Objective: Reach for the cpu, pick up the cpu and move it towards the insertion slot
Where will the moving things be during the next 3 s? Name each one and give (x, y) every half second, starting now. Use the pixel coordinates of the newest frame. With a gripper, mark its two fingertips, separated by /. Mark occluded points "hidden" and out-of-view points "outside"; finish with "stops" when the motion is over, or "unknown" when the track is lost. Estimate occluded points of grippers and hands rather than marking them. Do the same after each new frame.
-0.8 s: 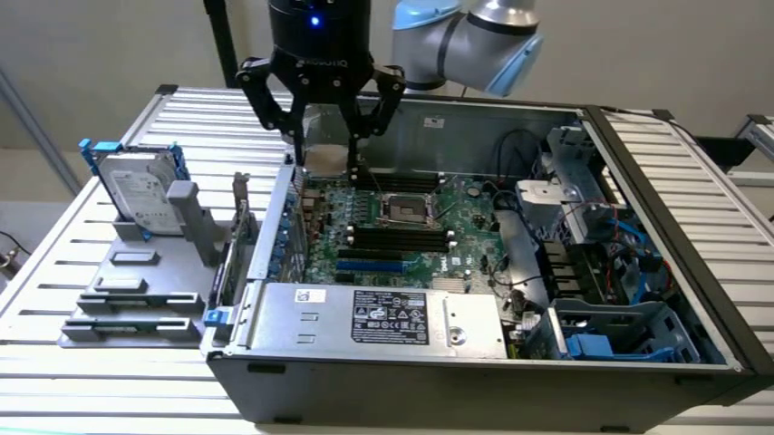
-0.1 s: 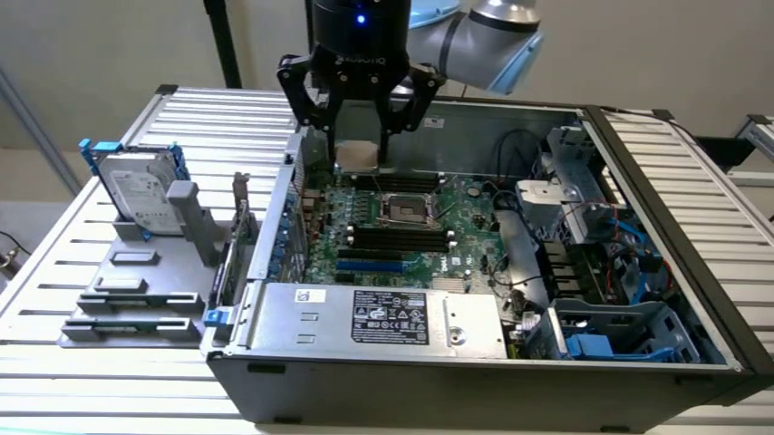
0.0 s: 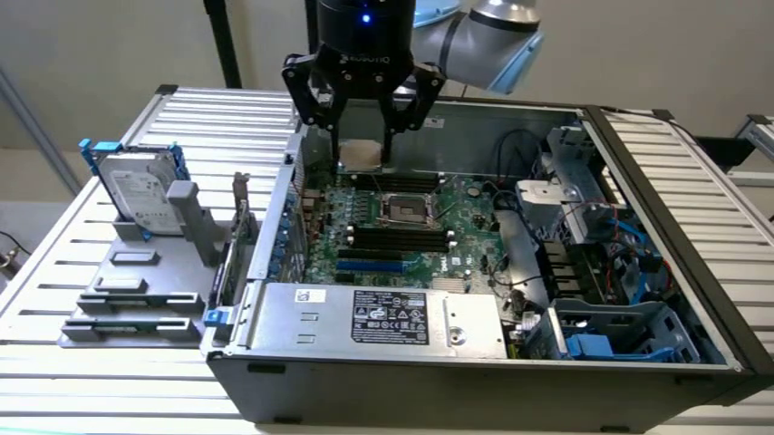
square silver CPU: (359, 155) (375, 149) (388, 142) (400, 135) (411, 129) (417, 126) (420, 123)
gripper: (388, 162)/(346, 160) (401, 155)/(361, 153) (412, 148)/(373, 146) (423, 141)/(386, 139) (432, 135)/(396, 132) (436, 130)/(401, 127) (439, 128)/(404, 126)

